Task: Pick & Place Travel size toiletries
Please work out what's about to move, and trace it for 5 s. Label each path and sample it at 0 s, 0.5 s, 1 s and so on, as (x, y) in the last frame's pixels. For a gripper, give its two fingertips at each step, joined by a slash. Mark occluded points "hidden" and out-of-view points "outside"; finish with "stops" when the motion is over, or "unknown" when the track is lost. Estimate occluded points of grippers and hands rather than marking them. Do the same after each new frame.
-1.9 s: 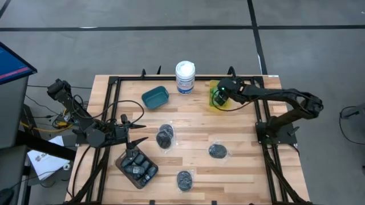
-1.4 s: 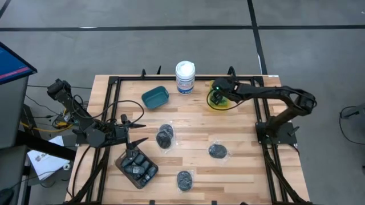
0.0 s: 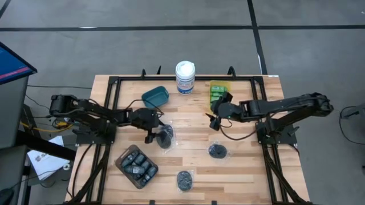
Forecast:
bagged dark round toiletry: (164, 140) (164, 139) (165, 139) (164, 132) (162, 115) (160, 98) (158, 95) stops
robot's left gripper: (165, 126)/(163, 136) (165, 126)/(164, 136) (166, 128)/(165, 136) (166, 132)/(166, 132) (168, 128)/(168, 128) (157, 92)/(157, 92) (152, 87)/(152, 87) (151, 89)/(152, 89) (150, 87)/(156, 91) (166, 109)/(167, 117) (169, 132)/(167, 143)

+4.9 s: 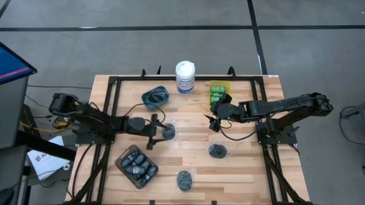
bagged dark round toiletry: (168, 132) (168, 132) (169, 128) (169, 127) (163, 113) (158, 99) (156, 95) stops
robot's left gripper: (168, 128)/(167, 139) (170, 136)/(167, 146) (169, 132)/(168, 137) (169, 134)/(169, 134) (173, 122)/(173, 122) (160, 98)/(160, 98) (156, 101)/(156, 101) (155, 102)/(155, 102) (154, 100)/(156, 104) (152, 93)/(156, 99) (165, 127)/(165, 127)

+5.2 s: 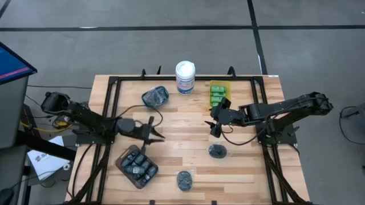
bagged dark round toiletry: (218, 151) (218, 151) (218, 152) (219, 152) (219, 153) (220, 153) (219, 153) (218, 152) (215, 149) (212, 146) (201, 131)
robot's left gripper: (165, 138)/(165, 140) (167, 134)/(166, 143) (167, 132)/(166, 143) (167, 132)/(166, 143) (167, 132)/(166, 143) (164, 129)/(163, 140) (163, 128)/(162, 139) (163, 128)/(162, 139) (163, 128)/(162, 139) (163, 128)/(162, 139) (165, 123)/(164, 134)
robot's right gripper: (205, 121)/(209, 110) (213, 132)/(219, 125) (211, 142)/(218, 136) (214, 144)/(219, 140) (215, 141)/(215, 141) (208, 139)/(208, 138) (224, 163)/(230, 155) (228, 163)/(234, 155) (229, 158)/(232, 154) (225, 153)/(225, 153) (209, 137)/(209, 137)

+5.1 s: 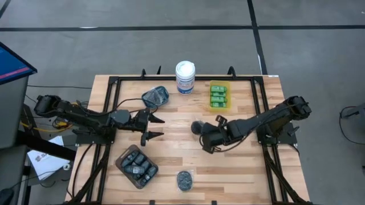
bagged dark round toiletry: (198, 128) (190, 124) (178, 121) (172, 115) (169, 113) (167, 112) (164, 108) (157, 96) (153, 91) (155, 93) (155, 94)
robot's left gripper: (165, 122)/(164, 133) (166, 116)/(164, 126) (165, 113)/(163, 122) (165, 113)/(162, 121) (165, 113)/(162, 121) (164, 114)/(163, 117) (164, 110)/(164, 111) (155, 92)/(155, 93) (150, 94)/(151, 95) (153, 95)/(154, 95) (152, 97)/(155, 99)
robot's right gripper: (207, 134)/(207, 134) (199, 128)/(199, 128) (188, 125)/(188, 125) (182, 118)/(182, 118) (177, 113)/(177, 113) (177, 113)/(177, 113) (181, 114)/(181, 110) (185, 118)/(188, 108) stops

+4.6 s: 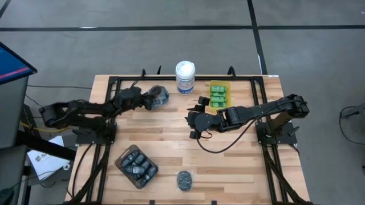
bagged dark round toiletry: (185, 181) (185, 181) (185, 181) (185, 181) (185, 181) (185, 181) (183, 177) (181, 173) (176, 159) (165, 134) (161, 121)
robot's left gripper: (153, 96)/(154, 96) (153, 97)/(156, 99) (151, 100)/(156, 103) (148, 99)/(153, 103) (147, 100)/(150, 105) (146, 100)/(149, 105) (146, 104)/(146, 109) (145, 106)/(145, 112) (145, 106)/(145, 111) (147, 106)/(146, 112) (151, 105)/(151, 110)
robot's right gripper: (186, 117)/(187, 110) (186, 116)/(187, 109) (186, 116)/(188, 109) (191, 125)/(193, 117) (192, 159)/(191, 149) (190, 178)/(188, 168) (190, 181)/(187, 170) (188, 173)/(188, 171) (183, 158)/(183, 158) (169, 132)/(169, 132) (168, 117)/(168, 117)

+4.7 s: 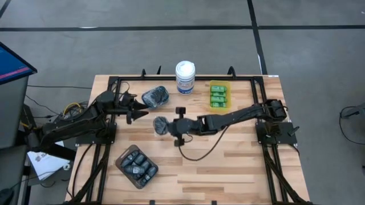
bagged dark round toiletry: (161, 125) (161, 118) (161, 110) (158, 102) (154, 94) (152, 91) (153, 93) (156, 96) stops
robot's left gripper: (149, 107)/(149, 113) (153, 105)/(153, 110) (157, 105)/(157, 109) (158, 105)/(158, 105) (151, 92)/(151, 92) (150, 93)/(151, 93) (151, 92)/(152, 93) (150, 91)/(152, 93) (151, 89)/(152, 92) (159, 96)/(159, 96) (158, 98)/(158, 98)
robot's right gripper: (167, 125)/(167, 125) (166, 113)/(166, 113) (165, 107)/(165, 107) (165, 107)/(165, 106) (180, 111)/(180, 107) (186, 119)/(187, 114) (189, 119)/(189, 115) stops

